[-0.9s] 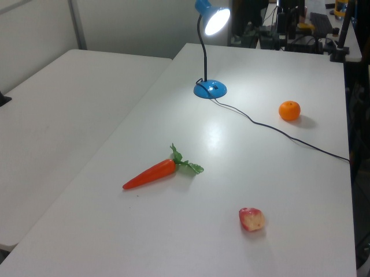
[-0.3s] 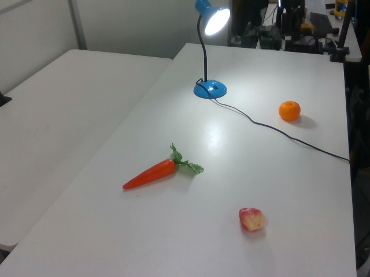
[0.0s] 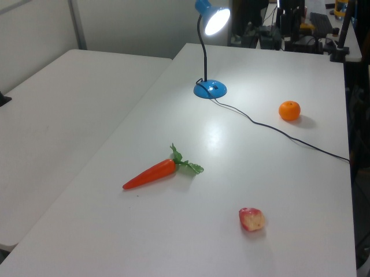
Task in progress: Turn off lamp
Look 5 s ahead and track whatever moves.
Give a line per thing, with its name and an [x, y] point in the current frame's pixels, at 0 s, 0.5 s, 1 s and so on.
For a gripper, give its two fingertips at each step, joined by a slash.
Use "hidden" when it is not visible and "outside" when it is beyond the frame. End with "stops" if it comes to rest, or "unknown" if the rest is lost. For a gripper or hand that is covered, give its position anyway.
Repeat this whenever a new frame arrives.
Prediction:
gripper: [296, 41]/[289, 48] [296, 44]/[291, 50] [285, 52]/[284, 52] [263, 64]/[263, 64] [244, 80]/[244, 80] [231, 85]/[231, 85] [222, 81]/[222, 81] [220, 83]/[220, 83] [219, 86]/[219, 86] stops

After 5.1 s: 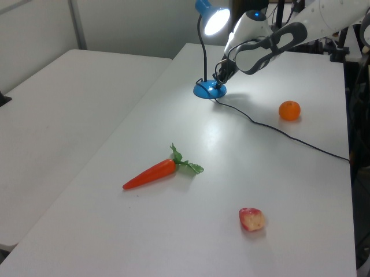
gripper: [218, 87]/[218, 87] [217, 88]/[217, 89] [217, 89]/[216, 89] [217, 90]/[217, 90] [222, 85]/[222, 85] [232, 77]/[232, 77] [243, 72]/[243, 73] [252, 63]/[252, 63] [260, 62]/[260, 62] [272, 56]/[271, 58] [275, 52]/[272, 58]

